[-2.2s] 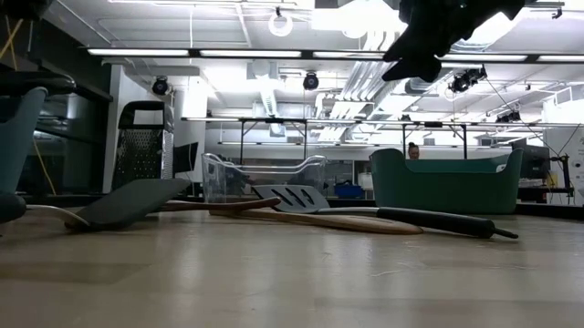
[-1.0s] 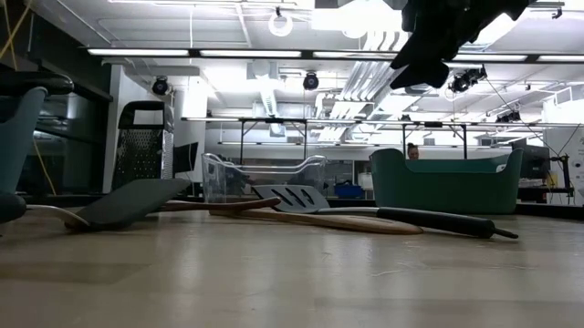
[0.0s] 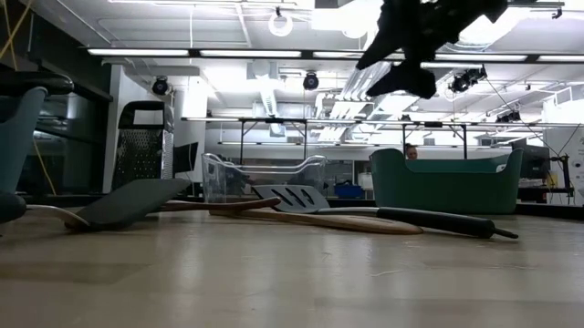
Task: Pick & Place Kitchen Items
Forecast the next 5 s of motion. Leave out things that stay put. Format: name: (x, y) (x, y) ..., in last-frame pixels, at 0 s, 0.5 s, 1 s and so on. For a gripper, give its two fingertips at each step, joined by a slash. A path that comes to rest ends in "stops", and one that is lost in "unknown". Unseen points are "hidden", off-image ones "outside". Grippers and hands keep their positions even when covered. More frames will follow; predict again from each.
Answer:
black slotted turner with steel neck: (383, 213) (383, 213) (383, 213) (384, 213) (386, 213) (389, 212) (391, 212) (391, 212) (394, 194) (377, 135) (354, 66)
robot's right gripper: (360, 69)/(369, 93) (331, 118)/(347, 137) (347, 175)/(365, 185) (350, 188)/(370, 195) (356, 220)/(375, 220) (375, 229)/(386, 227) (380, 229)/(385, 229) (380, 227)/(385, 227) (372, 197)/(377, 198) (354, 140)/(358, 143) (330, 53)/(332, 58)

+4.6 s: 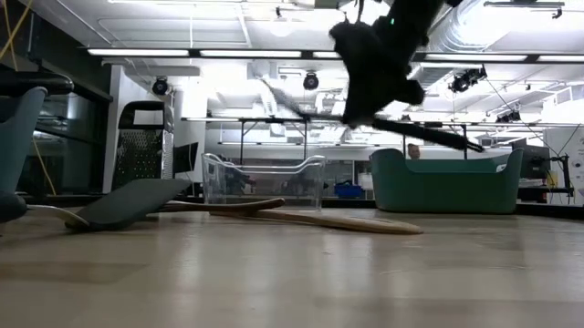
black slotted turner with steel neck: (374, 123) (349, 52) (342, 21) (355, 3) (363, 2) (371, 6) (374, 7) (374, 7) (374, 7) (350, 7) hidden
robot's right gripper: (349, 123)/(353, 126) (329, 43)/(330, 48) (323, 6)/(323, 12) outside outside outside outside outside outside outside outside

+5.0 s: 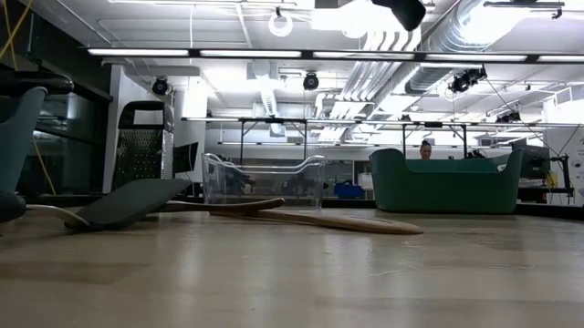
black slotted turner with steel neck: hidden hidden hidden (330, 2) (224, 3) hidden hidden (130, 3) (91, 5) (68, 18) (51, 34)
robot's right gripper: outside outside/(378, 7) outside/(379, 9) outside/(379, 11) outside/(378, 14) outside/(378, 16) outside/(376, 21) outside/(376, 21) outside/(376, 21) stops

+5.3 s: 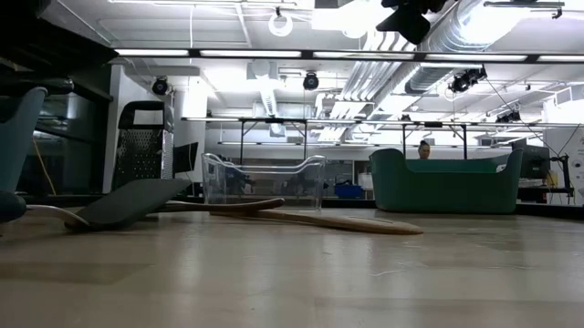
black slotted turner with steel neck: (41, 44) (38, 56) (36, 64) stops
robot's left gripper: outside outside outside outside outside outside (194, 13)/(202, 10) (225, 21)/(230, 18) stops
robot's right gripper: (384, 5)/(378, 27) (384, 6)/(379, 27) (387, 9)/(381, 30) (389, 11)/(383, 32) (399, 19)/(393, 42) (435, 40)/(435, 64) (476, 57)/(494, 74) (505, 41)/(534, 58) outside outside outside

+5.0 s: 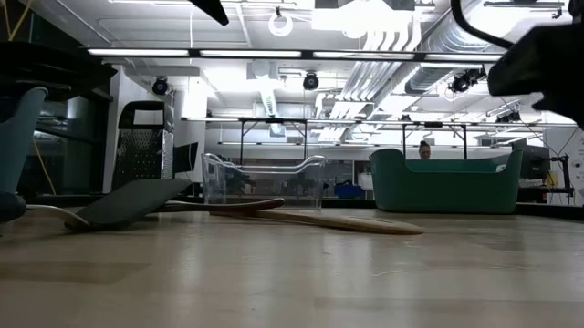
black slotted spatula with red accent: hidden hidden (570, 206) (559, 211) (531, 194) (492, 161) (406, 88) (380, 40) (380, 23) (380, 11) (371, 4)
robot's left gripper: (228, 24)/(227, 22) (226, 26)/(224, 24) (226, 26)/(225, 23) (226, 26)/(225, 23) (227, 25)/(226, 22) (231, 21)/(230, 18) (237, 16)/(236, 11) (265, 23)/(267, 15) (328, 20)/(332, 7) (353, 14)/outside (360, 13)/outside
robot's right gripper: outside outside outside outside outside (460, 183)/(482, 190) (381, 90)/(394, 99) (369, 48)/(377, 55) (368, 29)/(372, 35) outside/(362, 1) outside

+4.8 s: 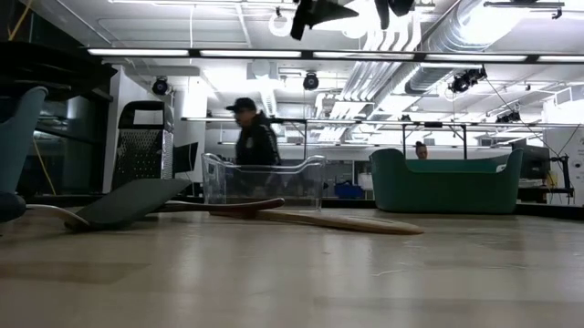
black slotted spatula with red accent: (379, 4) (360, 4) (352, 5) (352, 6) (334, 18) (304, 38) (295, 82) (286, 125) (282, 145) (279, 149) (277, 161)
robot's left gripper: (358, 14)/outside (361, 13)/outside (362, 10)/outside (365, 6)/outside (360, 17)/(366, 6) (309, 79)/(315, 74) (264, 125)/(266, 124) (248, 165)/(249, 165) (238, 172)/(239, 173) (236, 177)/(237, 178) (234, 189)/(236, 191)
robot's right gripper: outside outside outside outside outside outside/(373, 19) (376, 13)/(386, 37) (384, 17)/(401, 37) stops

